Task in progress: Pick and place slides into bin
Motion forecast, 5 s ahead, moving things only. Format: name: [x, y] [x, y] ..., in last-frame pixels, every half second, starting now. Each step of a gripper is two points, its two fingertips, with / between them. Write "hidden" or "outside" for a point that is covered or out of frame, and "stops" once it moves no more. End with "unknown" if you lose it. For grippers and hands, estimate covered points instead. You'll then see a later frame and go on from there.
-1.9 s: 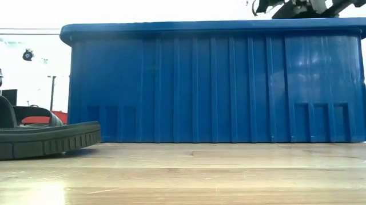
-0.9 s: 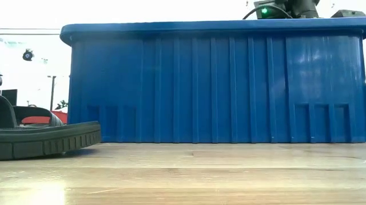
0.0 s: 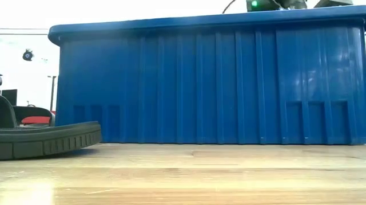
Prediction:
left gripper: outside outside outside outside outside outside outside outside [136, 48]/[148, 46] [127, 42]/[137, 38] [112, 32]/[119, 26]
right gripper: [283, 85]/[312, 85] [274, 88]/[300, 88] [271, 84]/[296, 84] [268, 80]/[292, 80] [263, 71]/[285, 71] [251, 49]/[269, 50] [244, 41]/[258, 43] [247, 45]/[261, 47] [250, 49]/[265, 50] [248, 50]/[262, 51] [241, 49]/[256, 51]

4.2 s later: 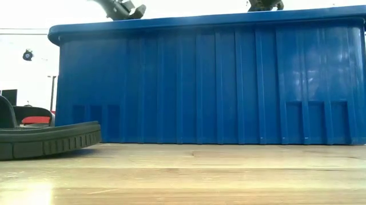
left gripper: [136, 48]/[148, 46] [121, 38]/[130, 34] [103, 28]/[110, 22] [70, 23]/[75, 14] [45, 12]/[61, 5] outside [109, 9]/[132, 2] outside outside outside outside
right gripper: [252, 51]/[266, 51] [245, 50]/[260, 51] [239, 48]/[254, 51] [235, 47]/[249, 50] [233, 47]/[248, 50] [234, 47]/[248, 50] [238, 48]/[252, 51] [240, 49]/[254, 52] [240, 51]/[254, 54] stops

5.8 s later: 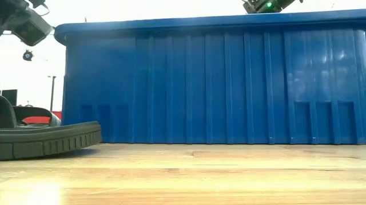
olive green slide sandal: [35, 136] [35, 136] [35, 136] [35, 136] [41, 134] [48, 132] [45, 119] [35, 70] hidden hidden hidden

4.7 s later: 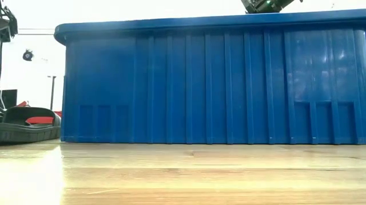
left gripper: outside outside outside [169, 37]/[178, 30] [161, 65]/[173, 60] [138, 77]/[150, 73] [132, 87]/[143, 84] [133, 97]/[148, 96] [130, 102]/[156, 101] [127, 94]/[157, 92] [144, 77]/[166, 68]

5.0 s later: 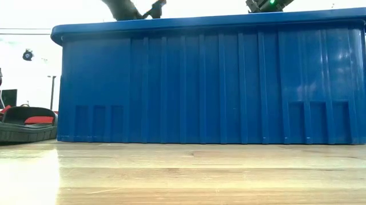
left gripper: [144, 77]/[166, 68] [148, 74]/[167, 67] [139, 81]/[159, 76] [130, 88]/[152, 85] [134, 102]/[153, 101] [140, 111]/[157, 109] [144, 71]/[159, 68] outside outside outside outside
right gripper: [243, 51]/[257, 54] [243, 51]/[257, 54] [243, 51]/[257, 54] [243, 51]/[257, 54] [243, 51]/[257, 54] [243, 51]/[257, 54] [243, 51]/[257, 54] [254, 35]/[264, 37] [264, 20]/[271, 20] [270, 17]/[275, 17] [269, 33]/[276, 33]

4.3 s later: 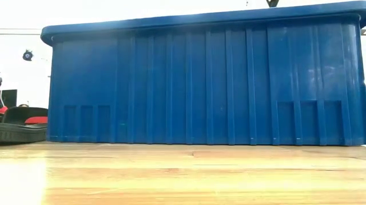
left gripper: outside outside [29, 61]/[33, 59] [29, 67]/[32, 65] [39, 68]/[43, 67] [44, 76]/[50, 76] [39, 89]/[46, 90] [44, 90]/[49, 91] [36, 86]/[41, 86] [17, 67]/[26, 71] [3, 64]/[14, 65]
right gripper: [271, 10]/[274, 10] [269, 26]/[276, 26] [268, 42]/[277, 42] [268, 51]/[278, 51] [269, 53]/[278, 53] stops

